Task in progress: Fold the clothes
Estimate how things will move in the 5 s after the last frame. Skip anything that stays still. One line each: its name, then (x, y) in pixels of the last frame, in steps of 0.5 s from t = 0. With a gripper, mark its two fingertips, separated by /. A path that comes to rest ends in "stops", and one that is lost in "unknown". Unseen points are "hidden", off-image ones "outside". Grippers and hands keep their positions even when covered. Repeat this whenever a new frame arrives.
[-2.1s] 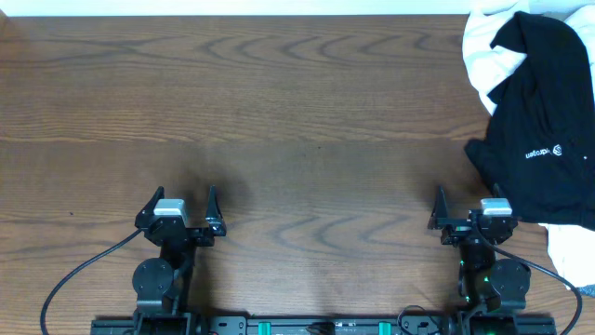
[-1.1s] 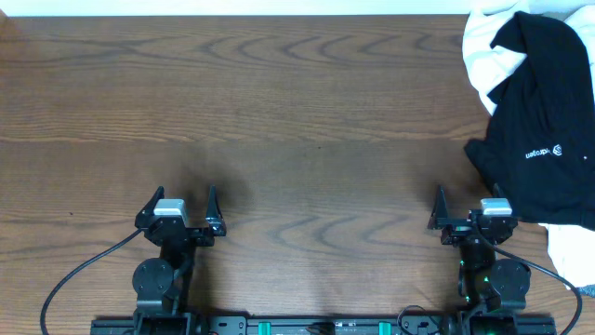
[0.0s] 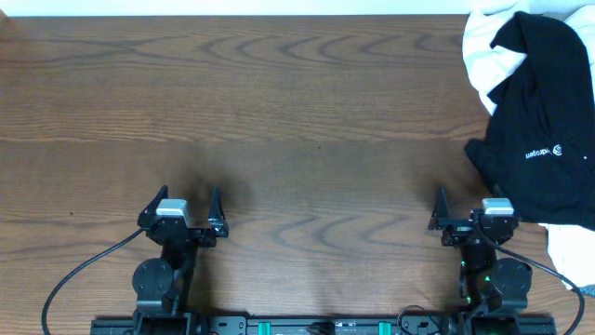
black t-shirt with white logo: (543, 128) (543, 128) (543, 128) (543, 128) (542, 126) (512, 121) (408, 134) (391, 141) (391, 141) (391, 141) (322, 141)
robot's left gripper: (169, 185)/(217, 187) (169, 187)/(219, 190) (173, 203)/(221, 200) (174, 205)/(221, 201) (174, 205)/(222, 201) (174, 205)/(222, 201) (174, 205)/(222, 201) (194, 197)/(238, 196) (261, 184)/(299, 184) (289, 186)/(295, 185) (195, 126)/(204, 122)
robot's right gripper: (442, 187)/(495, 188) (458, 179)/(515, 183) (458, 148)/(513, 153) (482, 181)/(526, 189) (497, 189)/(497, 189) (428, 135)/(428, 135) (311, 160)/(323, 152) (395, 151)/(424, 147) (436, 159)/(468, 161) (436, 162)/(466, 163) (436, 166)/(466, 167)

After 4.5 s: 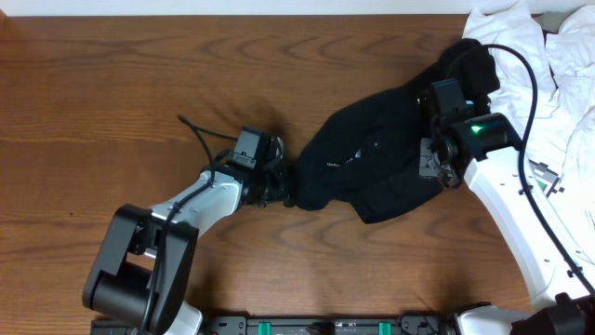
black t-shirt with white logo: (391, 141) (322, 141) (276, 148) (276, 148) (275, 149) (268, 154) (255, 162) (253, 165) (253, 166) (253, 171) (255, 185)
robot's left gripper: (289, 186)/(295, 185) (195, 126)/(204, 122) (214, 199)/(245, 178) (250, 213)/(288, 199) (268, 210)/(284, 202) (223, 235)/(224, 235) (152, 235)/(166, 225) (207, 228)/(220, 219) (270, 212)/(284, 206) (288, 218)/(301, 212) (259, 295)/(273, 291)
robot's right gripper: (436, 162)/(466, 163) (436, 166)/(466, 167) (433, 165)/(464, 166) (433, 166)/(464, 168) (433, 166)/(464, 168) (429, 161)/(462, 162) (399, 155)/(433, 151) (394, 160)/(426, 155) (394, 160)/(427, 156) (391, 153)/(426, 148) (379, 113)/(415, 108)

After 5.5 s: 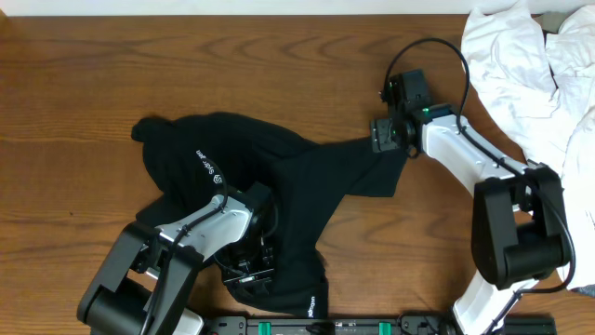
robot's right gripper: (378, 136)/(408, 132) (385, 137)/(409, 135) (387, 139)/(393, 138) (402, 138)/(409, 138) (402, 141)/(412, 140) (406, 135)/(417, 136) (405, 132)/(416, 138) (404, 127)/(415, 134) (404, 124)/(414, 131) (402, 128)/(409, 133) (408, 135)/(408, 135)

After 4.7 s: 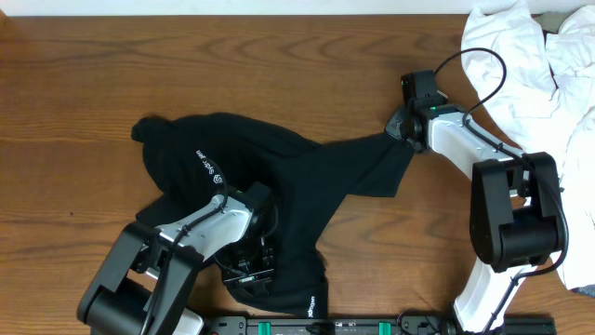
black t-shirt with white logo: (257, 198) (263, 195) (274, 190) stops
robot's left gripper: (256, 292)/(270, 289) (250, 281)/(264, 278) (231, 219)/(244, 216) (237, 256)/(257, 252) (244, 263)/(262, 256) (237, 258)/(255, 251) (241, 248)/(258, 241) (254, 250)/(271, 243) (249, 245)/(266, 238) (242, 237)/(260, 230) (244, 229)/(260, 222)
robot's right gripper: (405, 131)/(405, 131) (420, 128)/(420, 128) (464, 129)/(464, 129) (464, 132)/(464, 132) stops

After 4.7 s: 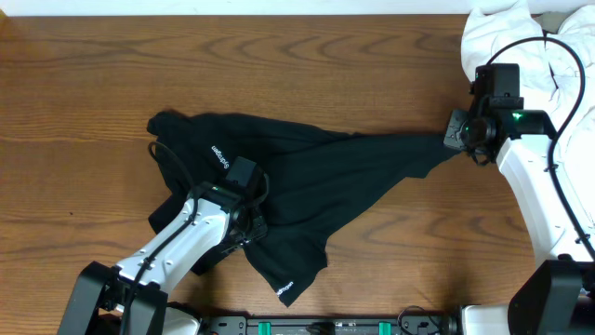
black t-shirt with white logo: (275, 188) (275, 188) (275, 188) (275, 188) (280, 184) (292, 177) (307, 192) (321, 242) (330, 151) (335, 56) (319, 114)
robot's left gripper: (243, 237)/(259, 230) (244, 226)/(260, 220) (243, 230)/(259, 223) (246, 232)/(253, 230) (248, 234)/(249, 234) (215, 165)/(216, 164) (150, 177)/(151, 177) (116, 177)/(118, 177) (192, 35)/(193, 35) outside (202, 129)/(203, 129)
robot's right gripper: (463, 134)/(463, 134) (463, 135)/(463, 135) (463, 135)/(463, 135) (463, 135)/(463, 135) (463, 135)/(463, 135) (510, 132)/(510, 132) (553, 149)/(553, 149) outside (530, 54)/(530, 54) (574, 2)/(574, 2) (507, 129)/(507, 129)

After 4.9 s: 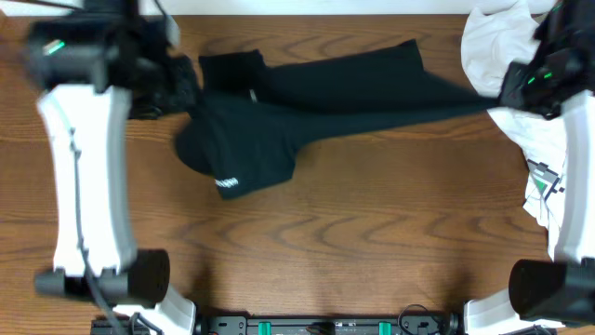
black t-shirt with white logo: (316, 108) (333, 138) (331, 158) (331, 178) (332, 146) (335, 56) (340, 74) (339, 113) (338, 120) (337, 126) (335, 136)
robot's left gripper: (192, 100)/(193, 100) (221, 181)/(222, 181) (207, 144)/(208, 144) (167, 139)/(168, 139) (213, 32)/(214, 32) outside (216, 121)/(217, 121) (228, 194)/(229, 193) (227, 199)/(228, 198) (226, 202)/(227, 202) (226, 219)/(227, 219)
robot's right gripper: (517, 104)/(517, 104) (501, 163)/(501, 163) (543, 132)/(543, 132) outside (512, 57)/(512, 57) outside (504, 122)/(504, 122) (493, 165)/(493, 165) (494, 168)/(494, 168) (491, 185)/(491, 185) (484, 198)/(484, 198)

